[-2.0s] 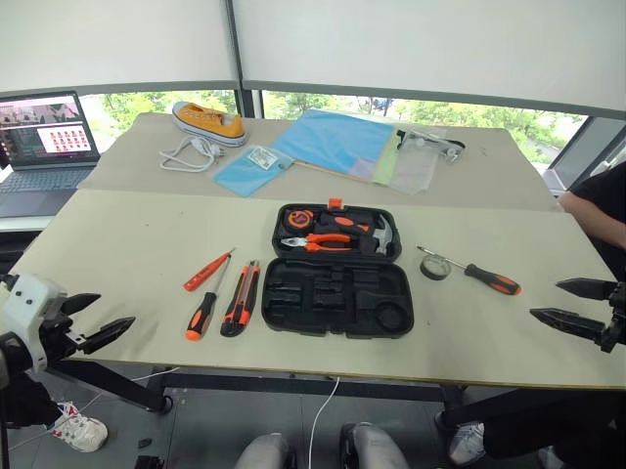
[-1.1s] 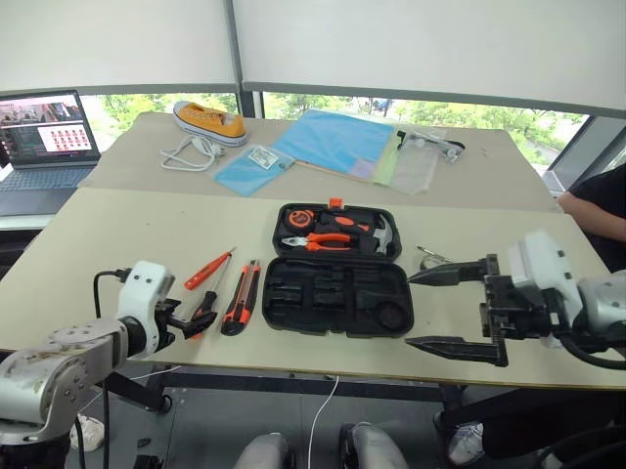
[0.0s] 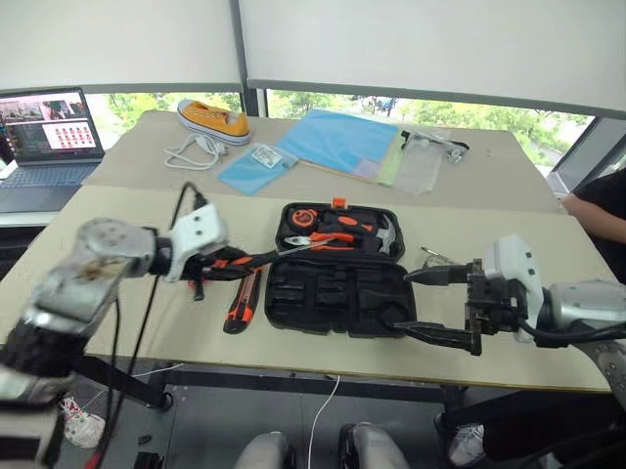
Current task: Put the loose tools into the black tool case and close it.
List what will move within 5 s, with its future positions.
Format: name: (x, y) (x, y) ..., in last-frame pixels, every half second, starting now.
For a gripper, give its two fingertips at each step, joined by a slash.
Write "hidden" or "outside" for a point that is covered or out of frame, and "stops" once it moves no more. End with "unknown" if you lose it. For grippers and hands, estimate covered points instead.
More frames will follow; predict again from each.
black and orange screwdriver: (268, 257) (319, 260) (318, 267) (322, 267) (322, 269) (316, 267) (316, 267) (316, 267) (308, 266) stops
black and orange screwdriver: (483, 275) (480, 272) (485, 274) (487, 275) (486, 275) (478, 271) (478, 271) (481, 274) (414, 254) (361, 274) (359, 277)
orange voltage tester pen: (212, 269) (208, 268) (213, 266) (217, 265) (217, 265) (207, 271) (207, 271) (207, 271) (199, 273) (207, 270) (202, 271)
black tape roll: (439, 268) (436, 265) (441, 266) (443, 267) (443, 267) (436, 264) (436, 264) (436, 264) (424, 257) hidden hidden
left gripper: (248, 255)/(252, 271) (307, 250)/(304, 266) (307, 260)/(304, 273) (325, 260)/(325, 269) (315, 256)/(313, 266) (314, 229)/(314, 255) (319, 244)/(319, 294) (312, 254)/(308, 300) (271, 263)/(267, 310) (272, 258)/(270, 305) (276, 255)/(275, 301)
right gripper: (402, 277)/(393, 325) (409, 265)/(389, 305) (410, 269)/(389, 308) (409, 273)/(388, 312) (433, 272)/(408, 308) (536, 274)/(497, 298) (488, 273)/(475, 289) (495, 274)/(486, 285) (429, 252)/(426, 267) (377, 266)/(379, 286) (372, 268)/(375, 297)

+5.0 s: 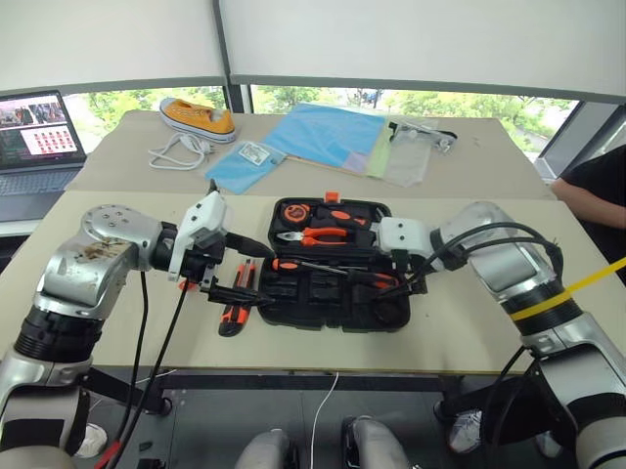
orange voltage tester pen: (202, 271) (202, 271) (202, 271) (202, 271) (201, 271) (201, 271) (202, 270) (205, 268) (203, 261) (282, 256) (299, 271)
left gripper: (276, 255)/(275, 301) (280, 254)/(278, 299) (277, 254)/(276, 300) (278, 254)/(276, 299) (245, 264)/(252, 303) (205, 277)/(223, 307) (145, 301)/(176, 320) (163, 259)/(188, 282) (195, 256)/(203, 266) (272, 249)/(270, 264) (288, 263)/(286, 276)
right gripper: (372, 268)/(375, 297) (369, 268)/(372, 280) (366, 273)/(368, 280) (356, 273)/(358, 279) (351, 265)/(350, 279) (348, 254)/(342, 278) (347, 253)/(337, 291) (353, 253)/(337, 293) (360, 263)/(341, 304) (382, 281)/(362, 321) (384, 281)/(361, 320)

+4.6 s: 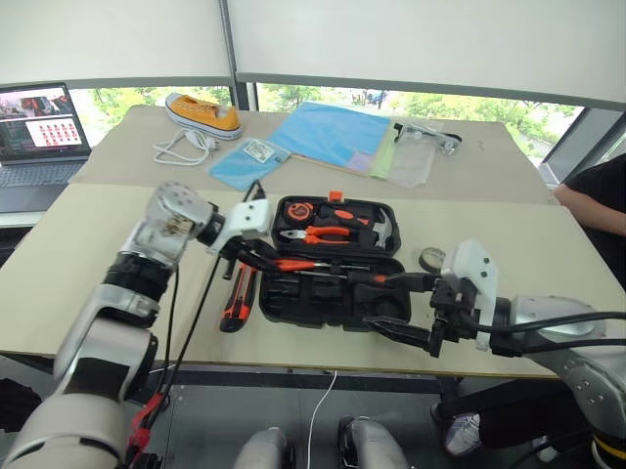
orange voltage tester pen: (294, 265) (300, 272) (305, 280) (306, 282) stops
orange and black utility knife: (240, 296) (242, 296) (245, 295) (246, 295) (246, 295) (245, 295) (244, 296) (247, 295) (249, 294) (247, 295) (277, 299)
left gripper: (281, 257)/(279, 271) (290, 264)/(288, 277) (299, 271)/(297, 283) (308, 271)/(305, 282) (316, 266)/(312, 276) (309, 274)/(306, 279) (305, 272)/(303, 277) (251, 282)/(265, 294) (192, 301)/(226, 319) (238, 295)/(266, 307) (265, 294)/(279, 311)
right gripper: (383, 280)/(363, 320) (384, 281)/(361, 320) (385, 282)/(359, 319) (384, 283)/(357, 319) (384, 282)/(358, 319) (384, 282)/(358, 319) (379, 286)/(354, 321) (366, 284)/(346, 323) (352, 280)/(338, 324) (354, 283)/(339, 327) (365, 287)/(348, 331)

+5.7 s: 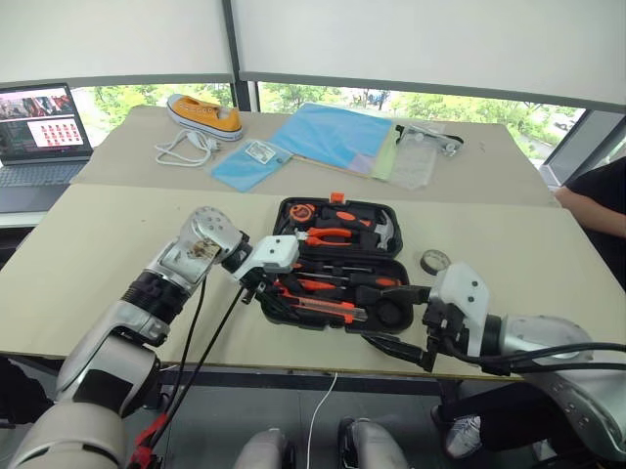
black tape roll: (436, 263) (439, 263) (441, 264) (443, 265) (445, 266) (447, 267) (442, 265) (438, 263) (435, 262) (411, 290) (398, 309)
left gripper: (304, 292)/(297, 318) (311, 292)/(305, 312) (318, 292)/(313, 303) (320, 292)/(316, 298) (321, 292)/(318, 298) (323, 292)/(319, 298) (311, 228)/(314, 261) (314, 239)/(315, 285) (306, 243)/(307, 290) (306, 257)/(299, 307) (306, 265)/(295, 316)
right gripper: (380, 293)/(361, 335) (385, 295)/(364, 335) (385, 297)/(365, 337) (386, 299)/(365, 339) (386, 300)/(365, 340) (387, 301)/(366, 341) (438, 278)/(414, 312) (449, 261)/(425, 286) (435, 256)/(428, 268) (409, 285)/(402, 300) (391, 304)/(383, 325)

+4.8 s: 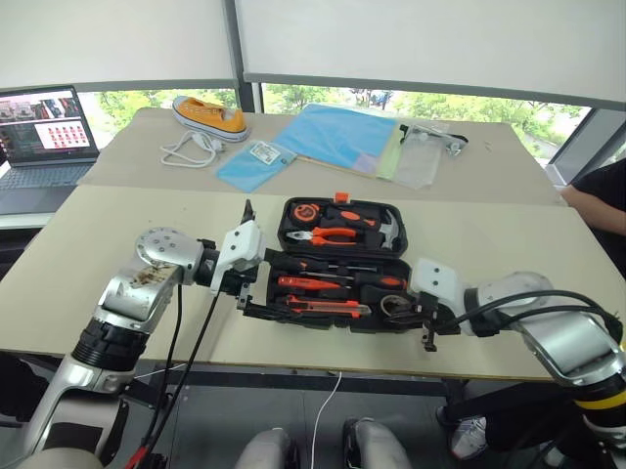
black tool case: (341, 267) (342, 269) (340, 269) (340, 269) (337, 293) (335, 292) (338, 294) (336, 287) (336, 269) (345, 237) (341, 264)
black and orange screwdriver: (319, 266) (320, 267) (318, 267) (318, 267) (313, 288) (311, 288) (314, 289) (312, 286) (311, 275) (318, 252) (313, 254)
black and orange screwdriver: (364, 279) (365, 280) (363, 280) (363, 280) (361, 307) (359, 306) (363, 308) (360, 302) (359, 289) (364, 265) (356, 269)
orange voltage tester pen: (311, 283) (311, 285) (309, 285) (309, 285) (302, 308) (300, 308) (303, 310) (302, 305) (302, 292) (310, 269) (304, 271)
orange and black utility knife: (323, 308) (323, 310) (321, 310) (321, 310) (312, 337) (310, 336) (314, 339) (312, 332) (313, 317) (324, 292) (315, 293)
black tape roll: (397, 307) (398, 312) (395, 313) (395, 313) (392, 346) (390, 344) (396, 348) (394, 340) (392, 321) (395, 294) (384, 299)
left gripper: (305, 266)/(293, 318) (307, 263)/(297, 313) (256, 250)/(263, 269) (268, 267)/(267, 273) (258, 296)/(257, 302) (232, 249)/(244, 266) (275, 238)/(280, 246) (287, 235)/(283, 241) (278, 221)/(276, 227) (272, 201)/(274, 208) (232, 219)/(248, 234)
right gripper: (393, 302)/(386, 320) (388, 307)/(378, 334) (424, 268)/(418, 275) (413, 275)/(413, 280) (414, 308)/(414, 313) (445, 259)/(428, 274) (412, 249)/(404, 258) (399, 245)/(401, 251) (404, 231)/(405, 237) (418, 211)/(415, 218) (430, 269)/(416, 280)

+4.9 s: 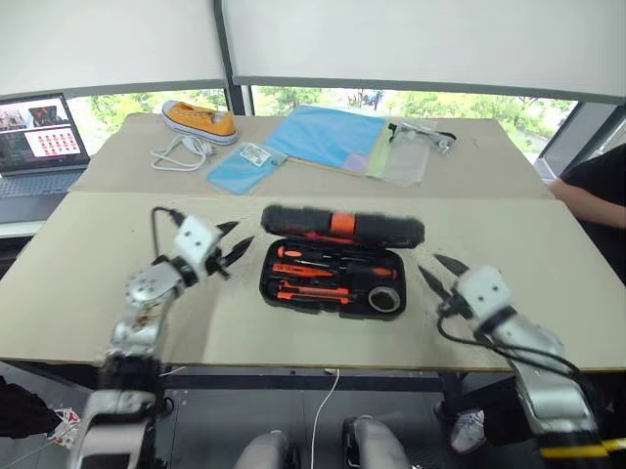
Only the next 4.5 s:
black tool case: (338, 260) (353, 278) (356, 280) (371, 280) (376, 281) (376, 281) (374, 280) stops
left gripper: (239, 222)/(254, 235) (204, 210)/(225, 227) (298, 233)/(296, 238) (323, 243)/(321, 247) (341, 271)/(339, 276) (352, 278)/(350, 283) (365, 279)/(362, 285) (372, 279)/(368, 285) stops
right gripper: (433, 254)/(418, 265) (417, 328)/(411, 342) (393, 328)/(393, 332) (429, 300)/(429, 304) (412, 303)/(412, 308) (406, 309)/(406, 313) (405, 311)/(405, 315) (404, 307)/(404, 311) (405, 298)/(405, 303) (406, 290)/(406, 295)

